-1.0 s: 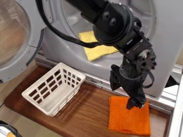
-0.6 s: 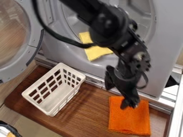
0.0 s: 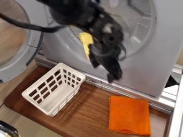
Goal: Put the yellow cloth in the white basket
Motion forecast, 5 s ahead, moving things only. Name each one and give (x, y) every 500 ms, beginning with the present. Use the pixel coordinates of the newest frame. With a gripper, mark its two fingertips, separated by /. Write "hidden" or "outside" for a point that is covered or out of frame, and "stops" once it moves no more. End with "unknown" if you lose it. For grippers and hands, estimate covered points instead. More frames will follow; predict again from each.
yellow cloth: (100, 44) (100, 44) (100, 44) (104, 43) (101, 48) (92, 59) (82, 71) (73, 80) (67, 82) (60, 84) (64, 88)
black robot gripper: (95, 67)/(110, 83) (87, 51)/(101, 63) (86, 41)/(100, 51) (93, 43)/(101, 50) (93, 49)/(97, 53) (83, 58)/(88, 62) (73, 68)/(78, 72) (64, 76)/(69, 80) (57, 80)/(62, 84) (50, 83)/(55, 87) (57, 89)/(62, 93)

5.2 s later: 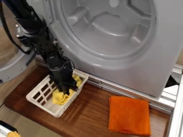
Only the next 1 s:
white plastic basket: (58, 90) (62, 90) (63, 90)
black robot gripper: (61, 92)/(66, 96) (58, 88)/(72, 93) (62, 71)/(77, 81)

